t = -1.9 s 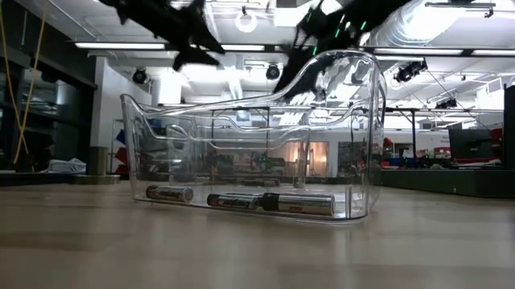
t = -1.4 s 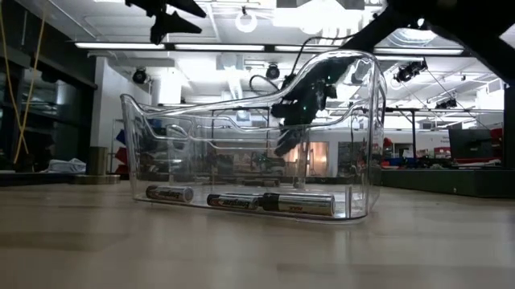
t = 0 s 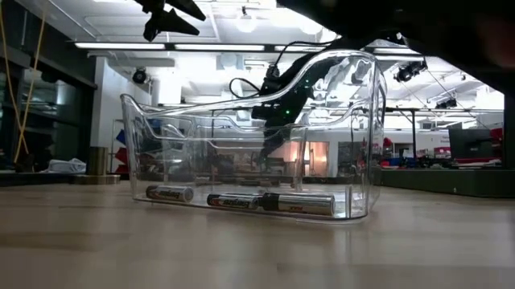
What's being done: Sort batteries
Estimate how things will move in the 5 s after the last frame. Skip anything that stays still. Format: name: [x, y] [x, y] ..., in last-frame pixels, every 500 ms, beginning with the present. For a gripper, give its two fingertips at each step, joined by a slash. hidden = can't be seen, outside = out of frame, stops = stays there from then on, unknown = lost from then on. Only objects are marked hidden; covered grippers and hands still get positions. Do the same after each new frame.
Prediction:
large clear plastic bin: [253, 149] [253, 149] [253, 149] [251, 149] [249, 149] [249, 149] [248, 149] [247, 149] [233, 146] stops
silver Energizer battery: [169, 193] [169, 193] [169, 193] [166, 193] [163, 193] [163, 193] [162, 193] [162, 193] [142, 195] stops
silver Energizer battery: [233, 201] [233, 201] [233, 201] [228, 201] [223, 201] [223, 201] [223, 201] [223, 201] [216, 203] stops
Energizer Max battery: [298, 204] [298, 204] [298, 204] [292, 204] stops
black and copper battery: [266, 183] [266, 183] [266, 183] [266, 183] [266, 183] [266, 183] [266, 183] [266, 183] [275, 182] [275, 182] [283, 183]
robot's left gripper: [199, 33]/[205, 20] [200, 31]/[205, 18] [200, 30]/[205, 17] [198, 33]/[204, 21] [194, 39]/[200, 27] [193, 41]/[198, 29] [193, 41]/[198, 29] [192, 42]/[198, 31] stops
robot's right gripper: [260, 158]/[260, 159] [261, 170]/[261, 170] [269, 181]/[269, 181] [270, 162]/[271, 163] [272, 173]/[272, 175] [270, 155]/[270, 157] [304, 163]/[305, 166] [300, 176]/[299, 180] [264, 155]/[266, 155] [266, 180]/[267, 179] [284, 193]/[284, 193]

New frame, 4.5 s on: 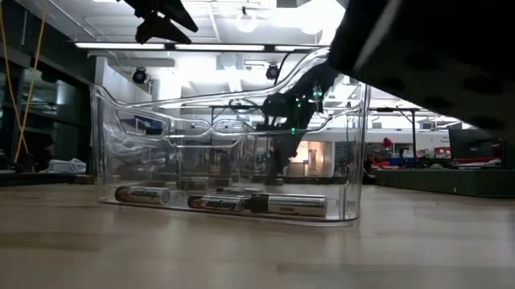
black and copper battery: [275, 182] [283, 183] [254, 183] [225, 183] [219, 183] stops
robot's left gripper: [191, 43]/[197, 32] [190, 44]/[196, 34] [192, 41]/[198, 33] [191, 46]/[197, 39] [188, 107]/[194, 105] [207, 162]/[207, 162] [203, 174]/[203, 174] [197, 182]/[197, 182] [200, 135]/[200, 135] [186, 172]/[198, 170] [180, 180]/[198, 177]
robot's right gripper: [266, 180]/[267, 179] [284, 193]/[284, 193] [261, 134]/[261, 135] [211, 113]/[214, 117] [233, 76]/[241, 89] [264, 34]/[269, 44] [265, 36]/[269, 43] [265, 36]/[269, 42] [265, 35]/[268, 42] [266, 36]/[270, 43] [269, 39]/[272, 45]

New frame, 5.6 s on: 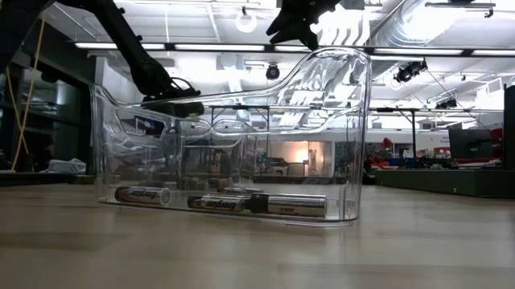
clear plastic bin: [201, 154] [201, 154] [201, 154] [201, 154] [201, 154] [201, 154] [209, 155] [230, 156] [257, 159] [262, 159] [262, 159]
black and copper battery: [219, 183] [219, 183] [219, 183] [219, 183] [219, 183] [219, 183] [227, 184] [252, 184] [285, 185] [291, 185] [291, 185]
silver and black battery: hidden hidden hidden [205, 76] [171, 157] [154, 195] stops
robot's left gripper: [176, 186]/[178, 186] [171, 165]/[173, 165] [192, 94]/[193, 93] [216, 74]/[215, 72] [198, 89]/[192, 77] [133, 91]/[134, 91] [102, 141]/[102, 141] [142, 155]/[142, 155] [185, 140]/[185, 140] [135, 116]/[135, 116] [138, 139]/[138, 139]
robot's right gripper: [268, 35]/[270, 42] [267, 32]/[269, 39] [269, 36]/[271, 43] [274, 43]/[277, 50] [274, 41]/[276, 47] [335, 105]/[335, 106] [388, 101]/[388, 101] [346, 98]/[346, 98] [327, 101]/[327, 101] [408, 103]/[408, 103] [370, 127]/[370, 127]

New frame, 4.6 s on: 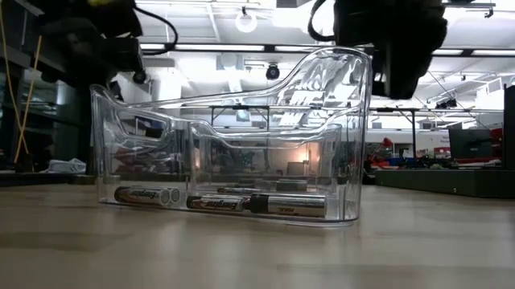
large clear plastic bin: [233, 146] [225, 149] [238, 150] [250, 152] [255, 153] stops
silver Energizer battery: [142, 195] [139, 195] [165, 193] [192, 191] [202, 190] stops
silver Energizer battery: [215, 203] [216, 201] [238, 198] [259, 195] [268, 194] stops
Energizer Max battery: [288, 205] [286, 202] [300, 198] [314, 194] [318, 192] stops
silver and black battery: [154, 195] [150, 194] [174, 192] [198, 190] [208, 189] stops
robot's left gripper: [116, 119]/[116, 119] [153, 140]/[153, 140] [170, 139]/[170, 139] [169, 63]/[169, 63] [161, 50]/[161, 50] [159, 62]/[159, 62] [159, 63]/[159, 62] [141, 99]/[141, 99] [138, 79]/[138, 79] [136, 76]/[136, 76] [135, 74]/[135, 74]
robot's right gripper: [399, 101]/[399, 101] [358, 130]/[358, 130] [354, 142]/[354, 142] [351, 97]/[351, 97] [295, 52]/[295, 52] [332, 54]/[332, 54] [343, 79]/[343, 79] [368, 146]/[368, 146] [387, 123]/[387, 123] [393, 75]/[393, 75] [392, 87]/[392, 87]

